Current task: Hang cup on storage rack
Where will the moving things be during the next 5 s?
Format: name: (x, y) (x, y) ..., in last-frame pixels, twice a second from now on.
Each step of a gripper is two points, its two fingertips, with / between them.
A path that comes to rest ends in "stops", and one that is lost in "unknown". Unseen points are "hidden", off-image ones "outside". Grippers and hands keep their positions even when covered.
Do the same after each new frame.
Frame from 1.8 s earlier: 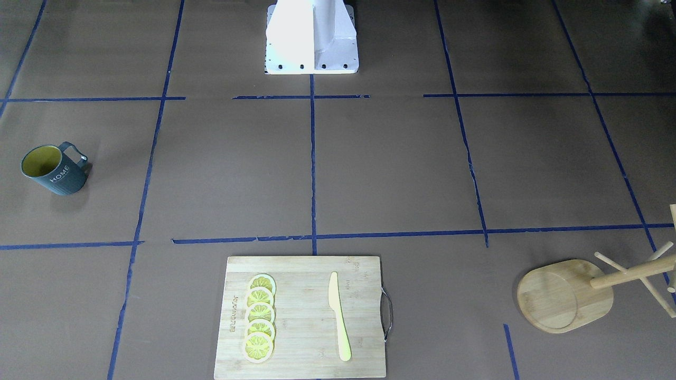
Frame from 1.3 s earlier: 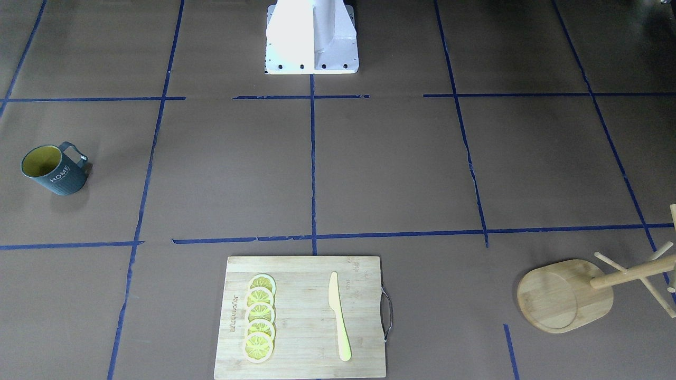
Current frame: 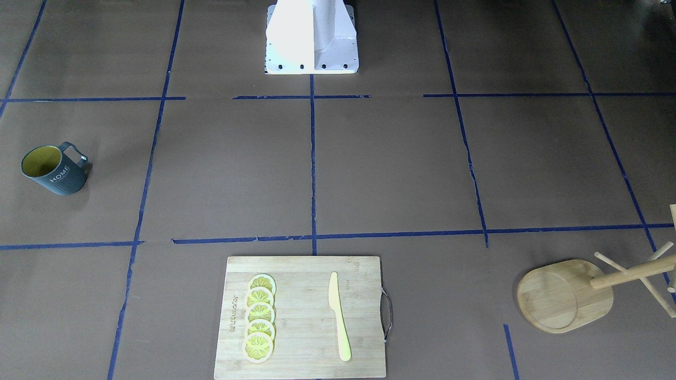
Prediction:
blue mug: (56, 169) (56, 169) (56, 169) (56, 169) (56, 167) (57, 165) (67, 153) (195, 152) (244, 154) (286, 157) (314, 158)
robot's right gripper: outside (13, 147)/outside (29, 154)/outside (35, 160)/outside (35, 165)/(9, 165) (26, 161)/(23, 161) (31, 146)/(29, 146) (158, 148)/(157, 147) (266, 148)/(264, 148) (288, 151)/(287, 150) (293, 150)/(291, 149)

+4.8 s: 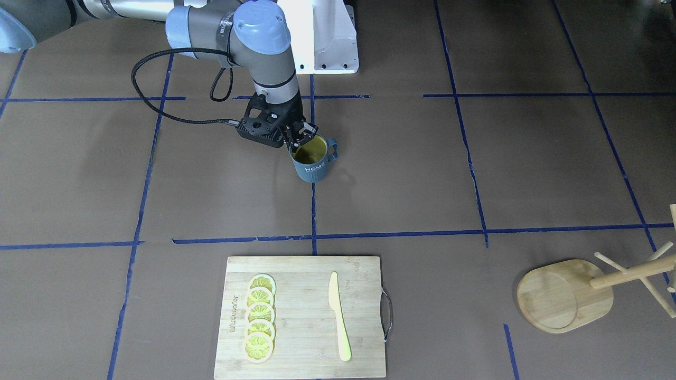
robot's left gripper: outside outside outside outside (657, 119)/(614, 103) (551, 128)/(513, 105) (450, 132)/(419, 103) (399, 150)/(377, 119) (372, 151)/(351, 122) (352, 151)/(334, 123) (347, 155)/(329, 130)
robot's right gripper: (291, 151)/(289, 151) (296, 148)/(294, 148) (308, 150)/(287, 144) (307, 151)/(270, 141) (239, 173)/(199, 163) (134, 192)/(87, 189) (52, 195)/(1, 197) (4, 204)/outside stops

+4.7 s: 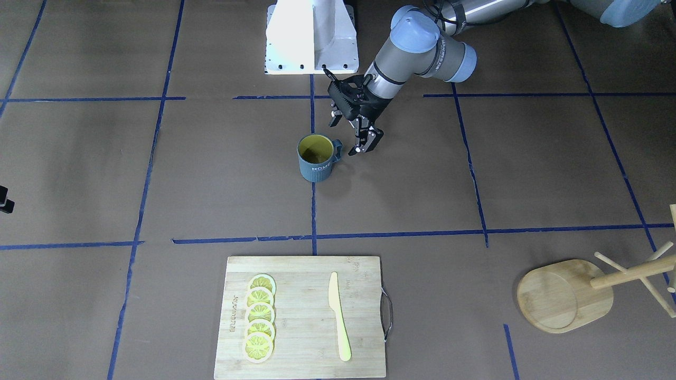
blue mug: (318, 158) (318, 158) (318, 158) (318, 158) (316, 158) (333, 171) (349, 184) (397, 210) (454, 240) (520, 259) (589, 275)
robot's left gripper: (350, 153)/(332, 126) (345, 156)/(328, 131) (340, 155)/(327, 133) (338, 153)/(328, 137) (334, 150)/(329, 142) (337, 152)/(333, 146) (354, 163)/(347, 157) (406, 197)/(397, 193) (450, 213)/(444, 211) (496, 237)/(499, 238) (568, 244)/(578, 247)
robot's right gripper: (3, 203)/outside (2, 203)/outside (2, 203)/outside (3, 204)/outside (5, 203)/outside (8, 198)/outside (6, 195)/outside outside outside stops

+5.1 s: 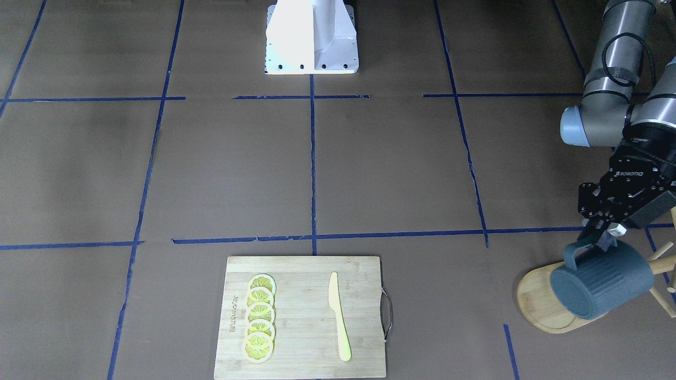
blue mug: (601, 278) (631, 292) (661, 306) (661, 320) (663, 314) (666, 306) (658, 298) (648, 291) (650, 289) stops
robot's left gripper: (580, 246)/(592, 249) (639, 257)/(655, 260) (663, 272)/outside (662, 284)/outside (665, 290)/outside (672, 276)/outside (657, 270)/(673, 272) (638, 264)/(653, 267) (639, 261)/(654, 263) (643, 252)/(658, 255) (641, 251)/(658, 254)

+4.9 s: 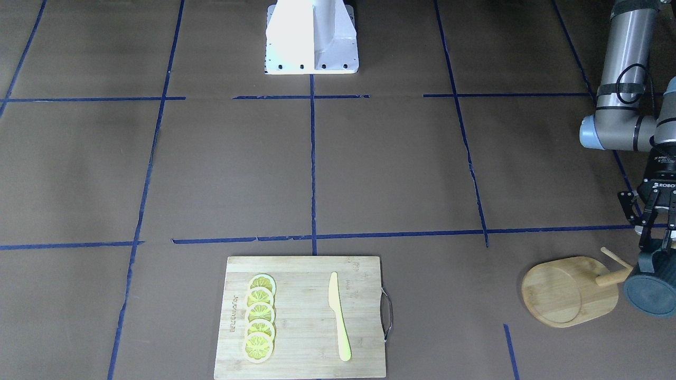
robot's left gripper: (641, 251)/(658, 254) (628, 246)/(656, 252) (613, 225)/(673, 237) (628, 186)/outside outside outside outside outside outside outside outside

